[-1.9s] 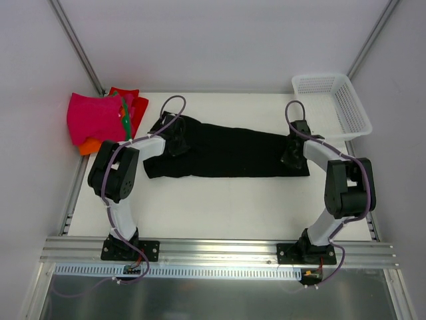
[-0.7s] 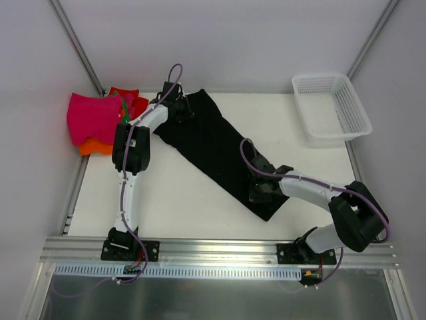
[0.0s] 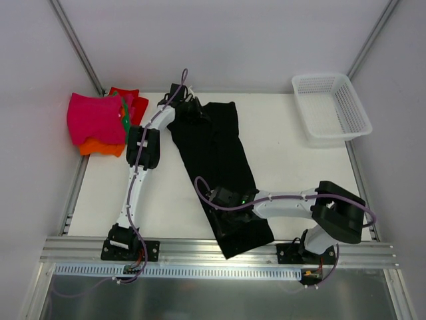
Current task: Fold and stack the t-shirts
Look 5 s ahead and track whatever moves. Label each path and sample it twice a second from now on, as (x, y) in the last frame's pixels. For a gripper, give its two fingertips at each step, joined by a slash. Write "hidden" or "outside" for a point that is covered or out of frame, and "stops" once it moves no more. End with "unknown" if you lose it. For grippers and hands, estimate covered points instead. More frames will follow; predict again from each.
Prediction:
robot's left gripper: (212, 119)/(212, 119) (210, 123)/(210, 123) (193, 111)/(193, 111) (195, 144)/(195, 144) (198, 148)/(198, 148) (207, 135)/(207, 135) (199, 138)/(199, 138) (197, 143)/(197, 142) (196, 145)/(197, 145) (197, 148)/(198, 148) (196, 151)/(196, 151)
robot's right gripper: (219, 237)/(219, 237) (203, 236)/(203, 236) (207, 221)/(207, 221) (238, 194)/(238, 194) (239, 204)/(239, 204) (231, 207)/(231, 207) (229, 183)/(240, 181) (237, 119)/(254, 121) (239, 106)/(250, 112) (234, 112)/(240, 118) (233, 117)/(237, 123)

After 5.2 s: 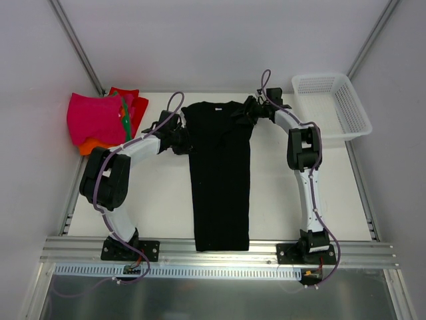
robot's left gripper: (196, 151)/(196, 151) (195, 154)/(196, 154) (196, 154)/(196, 154) (195, 156)/(196, 156) (194, 158)/(195, 158) (194, 158)/(194, 158) (194, 160)/(194, 160) stops
robot's right gripper: (231, 116)/(235, 121) (228, 119)/(228, 119) (224, 118)/(224, 118) (218, 109)/(218, 109) (222, 101)/(222, 101) (219, 113)/(230, 118) (227, 116)/(240, 118) (229, 126)/(229, 126) (224, 132)/(224, 132) (225, 139)/(225, 139) (218, 119)/(218, 119)

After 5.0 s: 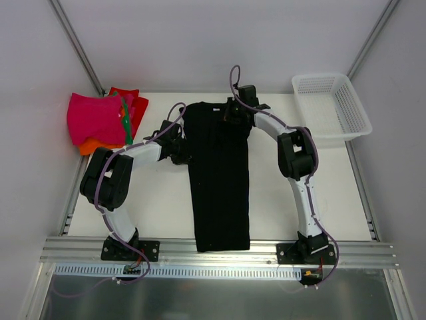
robot's right gripper: (218, 119)/(218, 119) (216, 122)/(216, 122) (222, 123)/(222, 123) (227, 129)/(227, 129) (224, 126)/(226, 127) (223, 128)/(226, 129) (223, 131)/(226, 132) (224, 132)/(224, 132) (228, 137)/(228, 137) (231, 136)/(231, 136) (239, 138)/(239, 138)

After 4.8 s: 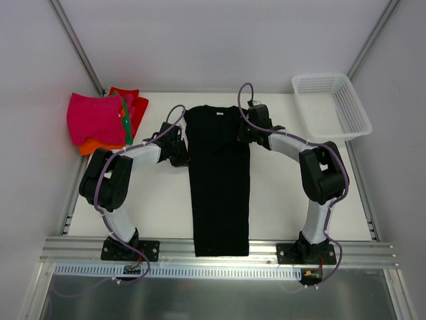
robot's left gripper: (192, 164)/(192, 164) (192, 164)/(192, 164) (192, 164)/(192, 164) (196, 138)/(196, 138) (196, 121)/(196, 121) (199, 125)/(199, 125) (190, 124)/(190, 124) (189, 129)/(189, 129) stops
robot's right gripper: (236, 136)/(236, 136) (240, 143)/(240, 143) (230, 149)/(241, 151) (233, 121)/(243, 123) (241, 129)/(241, 129) (241, 121)/(241, 121) (234, 114)/(234, 114) (234, 118)/(234, 118) (240, 124)/(240, 124) (243, 118)/(243, 118) (238, 124)/(241, 127)

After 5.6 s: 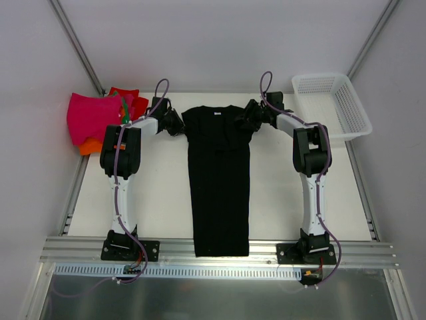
robot's left gripper: (190, 131)/(190, 131) (190, 131)/(190, 131) (190, 131)/(190, 131) (190, 131)/(190, 131) (190, 131)/(190, 131) (190, 131)/(190, 131) (190, 131)/(190, 131) (185, 138)/(187, 137) (186, 165)/(198, 163) (193, 221)/(204, 220) (191, 237)/(202, 234)
robot's right gripper: (234, 120)/(240, 126) (230, 117)/(234, 123) (232, 117)/(235, 122) (233, 117)/(237, 121) (228, 109)/(228, 109) (229, 124)/(229, 124) (243, 124)/(243, 124) (242, 132)/(243, 132) (242, 164)/(252, 167) (244, 199)/(255, 201) (244, 220)/(253, 225)

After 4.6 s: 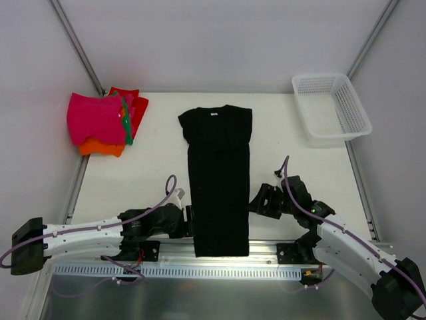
black t-shirt: (217, 181) (217, 181) (217, 181) (217, 181) (217, 182) (216, 179) (216, 173) (216, 164) (216, 158) (216, 154) (216, 151)
robot's left gripper: (190, 231)/(202, 230) (193, 238)/(204, 234) (197, 239)/(207, 235) (199, 244)/(209, 240) (203, 250)/(203, 250) (201, 246)/(201, 246) (196, 227)/(196, 227) (194, 208)/(194, 208) (198, 185)/(198, 185) (198, 173)/(198, 173) (201, 160)/(201, 160)
robot's right gripper: (246, 208)/(256, 211) (242, 223)/(251, 228) (242, 231)/(251, 237) (240, 244)/(246, 247) (245, 250)/(245, 250) (242, 243)/(242, 243) (236, 233)/(236, 233) (232, 216)/(232, 216) (232, 192)/(232, 192) (229, 176)/(229, 176) (232, 165)/(232, 165)

